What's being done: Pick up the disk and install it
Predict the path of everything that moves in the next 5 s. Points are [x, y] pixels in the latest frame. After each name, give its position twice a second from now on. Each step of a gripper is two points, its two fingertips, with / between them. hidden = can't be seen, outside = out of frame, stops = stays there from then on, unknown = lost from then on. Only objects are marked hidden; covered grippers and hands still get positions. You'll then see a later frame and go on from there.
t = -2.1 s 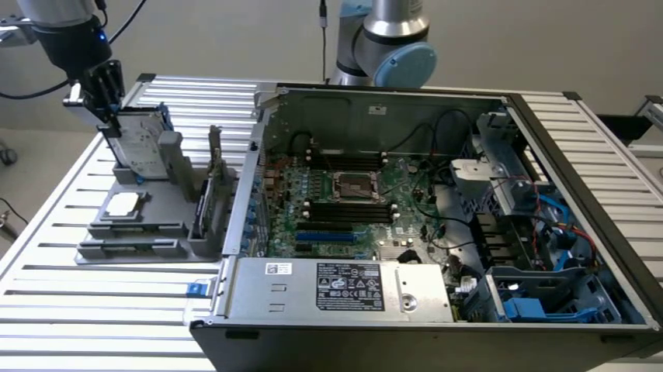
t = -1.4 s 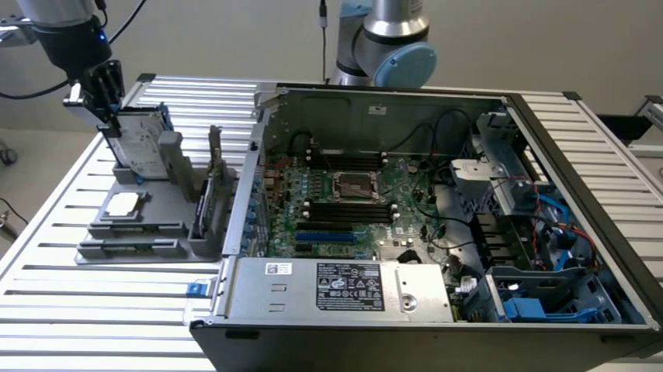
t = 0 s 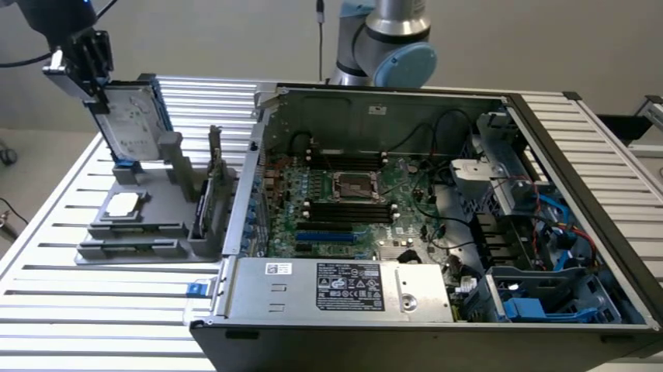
hard disk in blue caddy: [133, 122] [127, 109] [121, 97] [118, 85] [117, 73] [117, 63] [127, 62] [138, 63] [152, 64] [169, 62] [181, 61]
gripper: [112, 109]/[107, 118] [106, 97]/[100, 105] [99, 84]/[93, 92] [96, 71]/[89, 79] [93, 58]/[87, 66] [94, 50]/[87, 58] [103, 50]/[96, 58] [115, 50]/[109, 59] [129, 51]/[123, 60] [143, 50]/[138, 59] [158, 48]/[153, 57]

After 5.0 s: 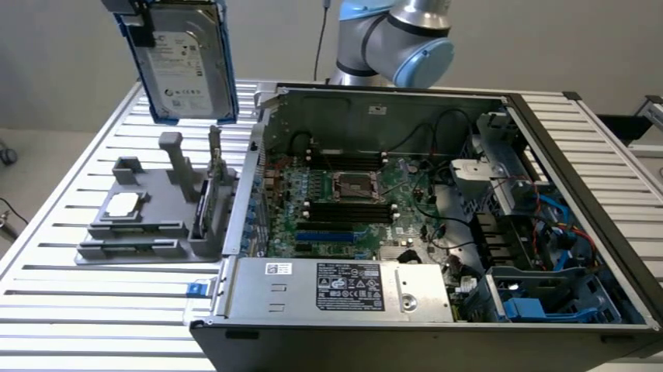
hard disk in blue caddy: [181, 61] [197, 59] [207, 60] [215, 65] [227, 69] [249, 74] [265, 79] [282, 83] [300, 88] stops
gripper: [158, 48]/[153, 57] [172, 44]/[167, 53] [181, 45]/[177, 55] [189, 51]/[185, 61] [201, 56]/[198, 67] [219, 61]/[216, 72] [238, 65]/[236, 77] [255, 70]/[254, 82] [273, 74]/[273, 86] [278, 76]/[278, 88] [278, 76]/[278, 88]

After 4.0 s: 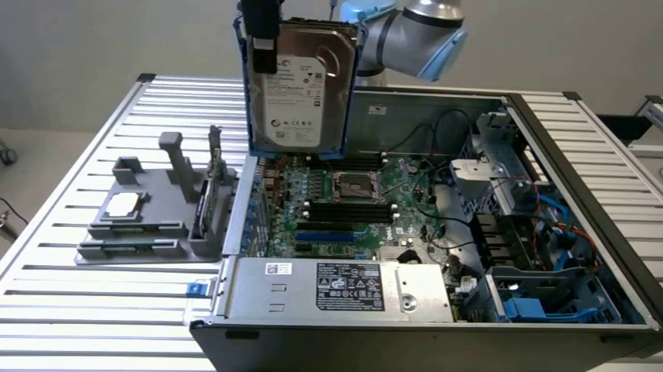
hard disk in blue caddy: [300, 88] [302, 89] [304, 90] [306, 91] [316, 94] [330, 98] [347, 104] [365, 112] [384, 121] [404, 129] [423, 138]
gripper: [273, 74]/[273, 86] [278, 76]/[278, 88] [278, 76]/[278, 88] [278, 76]/[278, 88] [284, 77]/[284, 89] [297, 83]/[298, 96] [312, 90]/[314, 104] [328, 98]/[331, 112] [340, 107]/[342, 122] [355, 115]/[359, 131] [380, 122]/[385, 138]

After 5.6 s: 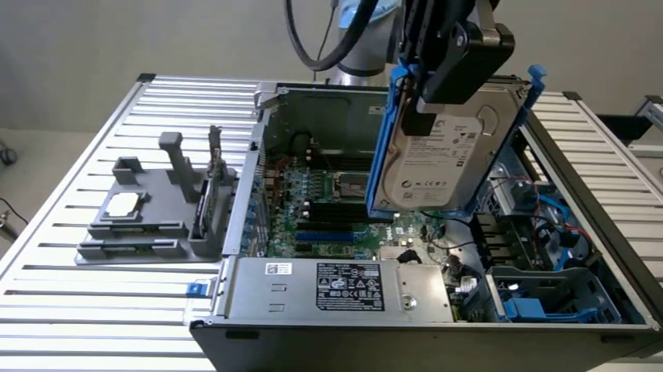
hard disk in blue caddy: [448, 147] [461, 154] [477, 162] [495, 172] [516, 181] [534, 190] [551, 198] [565, 204] [572, 210] [578, 214] [584, 219]
gripper: [406, 131]/[413, 148] [419, 138]/[427, 155] [432, 146]/[440, 164] [450, 154]/[459, 173] [468, 163]/[479, 183] [482, 172]/[494, 193] [502, 181]/[514, 202] [517, 187]/[531, 208] [538, 191]/[553, 213] [549, 196]/[564, 217] [550, 201]/[564, 222]

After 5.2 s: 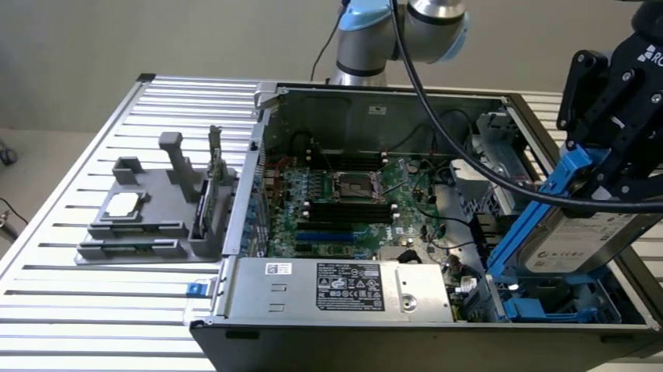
hard disk in blue caddy: [586, 221] [593, 225] [600, 227] [600, 229] [601, 230] [601, 230] [602, 230] [602, 230] [599, 232] [595, 234] [591, 236]
gripper: [551, 203]/[565, 224] [557, 207]/[571, 228] [565, 209]/[578, 230] [566, 212]/[579, 233] [566, 212]/[579, 233] [566, 212]/[579, 233] [566, 212]/[579, 233] [566, 211]/[580, 233] [563, 212]/[576, 233] [561, 213]/[575, 234] [558, 215]/[571, 236]

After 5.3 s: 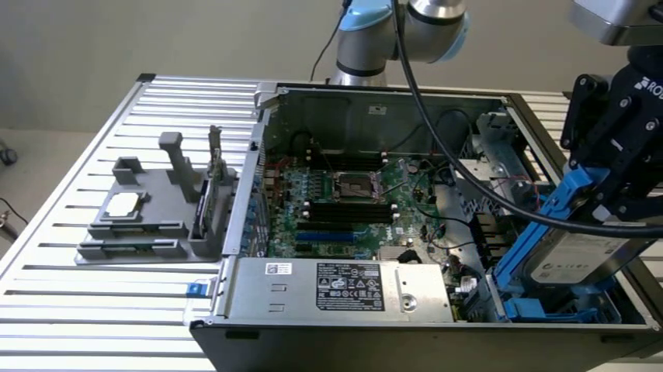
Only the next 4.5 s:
hard disk in blue caddy: [588, 237] [586, 238] [583, 240] [581, 242] [578, 245] [575, 247] [573, 248] [567, 256] [532, 298] [532, 298]
gripper: [556, 216]/[568, 237] [554, 218]/[566, 239] [551, 221]/[564, 242] [550, 222]/[562, 243] [548, 224]/[560, 245] [546, 226]/[557, 247] [544, 228]/[555, 248] stops

